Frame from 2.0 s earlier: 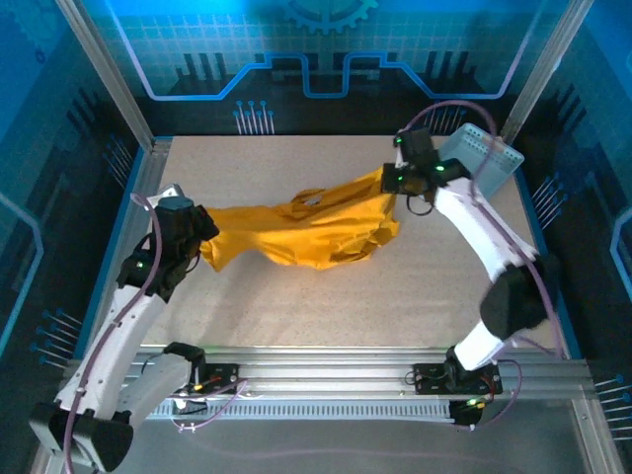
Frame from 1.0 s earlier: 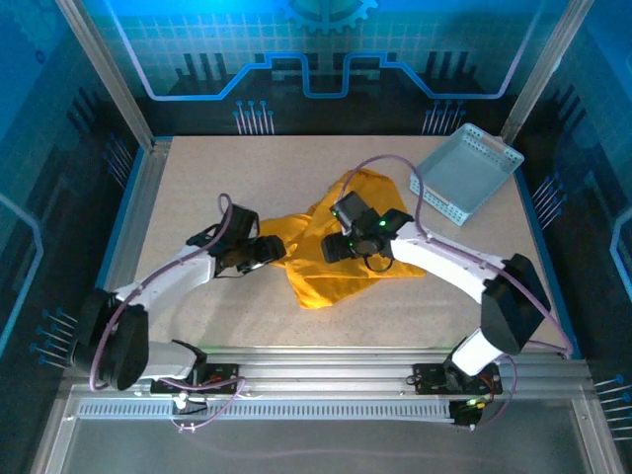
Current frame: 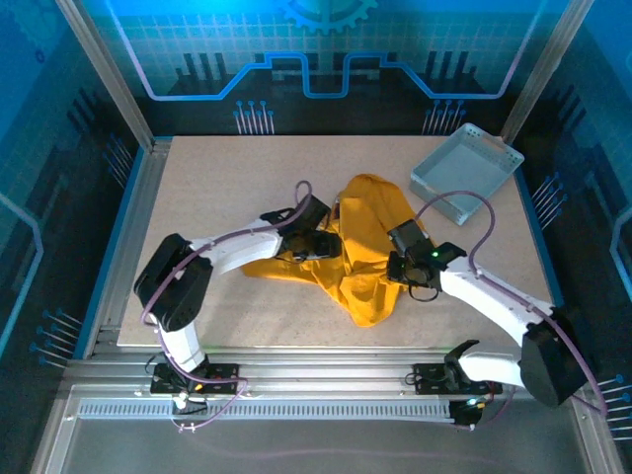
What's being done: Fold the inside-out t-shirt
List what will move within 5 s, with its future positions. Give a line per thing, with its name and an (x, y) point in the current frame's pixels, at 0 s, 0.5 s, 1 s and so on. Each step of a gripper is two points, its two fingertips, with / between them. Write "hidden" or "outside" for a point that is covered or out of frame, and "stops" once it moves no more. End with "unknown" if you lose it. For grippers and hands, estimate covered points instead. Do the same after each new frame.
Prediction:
yellow t-shirt: (348, 250) (349, 250) (347, 248) (345, 246) (329, 255) (324, 257) (320, 259) (313, 261) (314, 258) stops
robot's left gripper: (314, 253)/(335, 250) (316, 255)/(333, 254) (287, 256)/(304, 251) (253, 250)/(269, 243) (260, 246)/(277, 241) (294, 260)/(318, 257) (306, 287)/(310, 286) (293, 306)/(293, 306) (291, 308)/(292, 308) (289, 312)/(294, 313) (291, 287)/(309, 289)
robot's right gripper: (394, 269)/(403, 271) (364, 263)/(393, 262) (345, 274)/(372, 270) (323, 256)/(323, 255) (379, 271)/(380, 271) (361, 307)/(376, 306) (337, 267)/(361, 265) (351, 258)/(352, 258) (371, 236)/(372, 236) (361, 223)/(381, 223) (337, 260)/(357, 258)

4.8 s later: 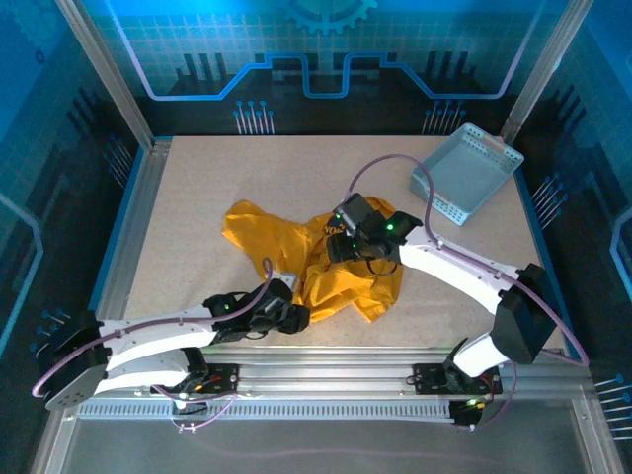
robot's left gripper: (290, 311)/(306, 314) (304, 264)/(324, 263) (327, 269)/(340, 269) (332, 269)/(350, 272) (309, 257)/(310, 257) (308, 271)/(308, 271) (310, 268)/(310, 268) (306, 264)/(306, 263) (295, 246)/(301, 245) (303, 249)/(325, 248) (329, 261)/(338, 260)
robot's right gripper: (336, 249)/(359, 245) (355, 285)/(358, 285) (361, 295)/(362, 295) (363, 292)/(364, 292) (377, 282)/(378, 282) (367, 292)/(382, 288) (346, 268)/(365, 262) (360, 260)/(374, 258) (363, 232)/(363, 232) (344, 230)/(345, 230) (340, 231)/(340, 231)

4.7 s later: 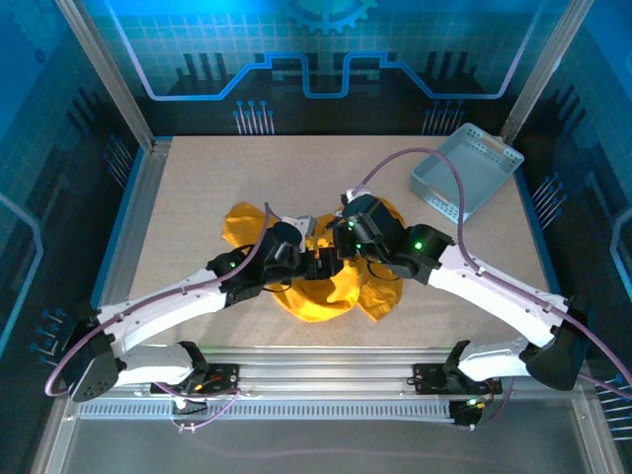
robot's left gripper: (319, 259)/(341, 258) (330, 269)/(330, 269) (323, 301)/(323, 301) (324, 304)/(325, 304) (326, 303)/(326, 303) (324, 298)/(325, 298) (313, 282)/(328, 284) (335, 270)/(359, 283) (333, 265)/(334, 265) stops
robot's right gripper: (338, 232)/(339, 232) (351, 225)/(352, 225) (390, 254)/(392, 254) (352, 283)/(372, 277) (353, 296)/(372, 289) (377, 285)/(378, 284) (399, 289)/(399, 289) (394, 284)/(394, 284) (397, 269)/(397, 269) (378, 240)/(402, 238) (360, 268)/(376, 267)

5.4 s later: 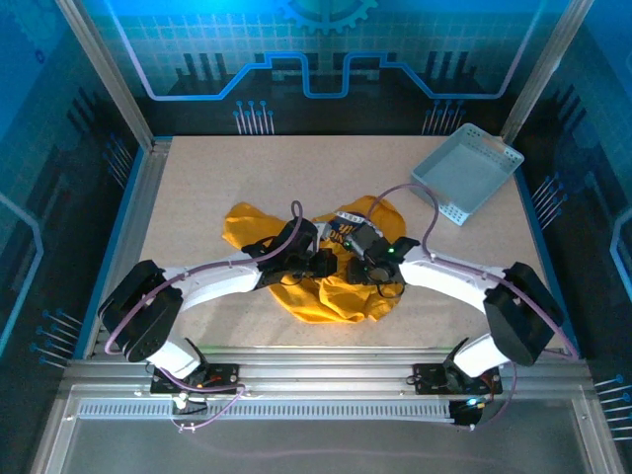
robot's left gripper: (335, 264)/(336, 264) (327, 258)/(328, 258) (310, 265)/(325, 267) (337, 251)/(361, 265) (334, 252)/(361, 270) (336, 245)/(341, 247) (339, 245)/(340, 245) (347, 241)/(347, 241) stops
robot's right gripper: (355, 273)/(374, 273) (371, 264)/(372, 263) (382, 279)/(383, 279) (380, 279)/(381, 279) (379, 271)/(379, 271) (383, 270)/(384, 270) (389, 255)/(389, 255) (361, 259)/(373, 254) (340, 257)/(354, 252) (334, 261)/(343, 256) (338, 261)/(343, 258)

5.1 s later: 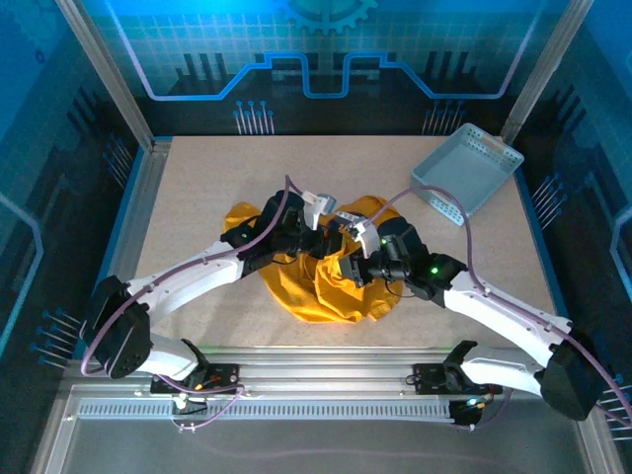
yellow t-shirt: (324, 258) (325, 259) (331, 264) (332, 265) (334, 255) (337, 154) (332, 214) (327, 240) stops
robot's left gripper: (344, 240)/(345, 240) (311, 229)/(330, 229) (321, 260)/(341, 264) (327, 279)/(338, 280) (306, 208)/(306, 207) (258, 75)/(258, 75) (274, 184)/(275, 184) (304, 197)/(305, 197) (283, 202)/(308, 203) (335, 198)/(355, 216) (326, 196)/(350, 215)
robot's right gripper: (338, 262)/(340, 261) (386, 255)/(387, 255) (435, 313)/(436, 313) (434, 306)/(435, 306) (449, 246)/(449, 246) (483, 108)/(484, 108) (427, 165)/(428, 165) (424, 225)/(424, 226) (385, 204)/(386, 204) (350, 201)/(351, 201) (378, 196)/(379, 196)

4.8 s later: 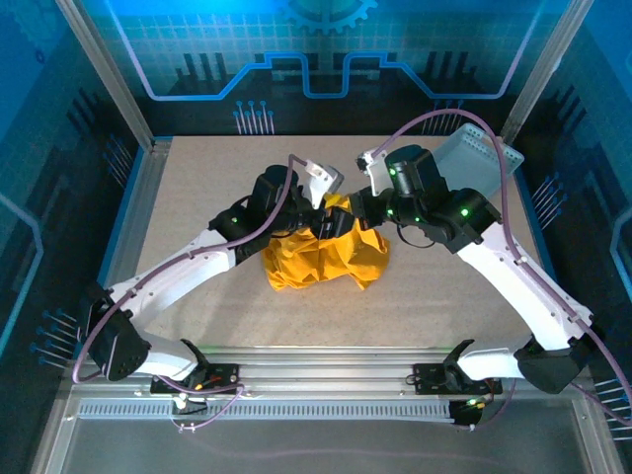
yellow t-shirt: (324, 242) (335, 244) (338, 246) (337, 246) (336, 246) (348, 254) (355, 259) (355, 259) (355, 259) (355, 259) (363, 256)
robot's left gripper: (340, 198)/(356, 214) (259, 218)/(290, 218) (221, 260)/(247, 243) (198, 276)/(219, 253) (210, 277)/(228, 256) (229, 267)/(248, 250) (234, 261)/(254, 245) (233, 261)/(253, 246) (233, 261)/(253, 246) (243, 244)/(264, 230) (268, 214)/(290, 207)
robot's right gripper: (352, 200)/(353, 200) (445, 234)/(445, 234) (332, 220)/(362, 210) (259, 233)/(280, 210) (293, 209)/(294, 208) (414, 275)/(424, 274) (369, 218)/(393, 217) (355, 216)/(369, 215) (357, 222)/(365, 221) (365, 223)/(366, 223) (430, 228)/(431, 228)

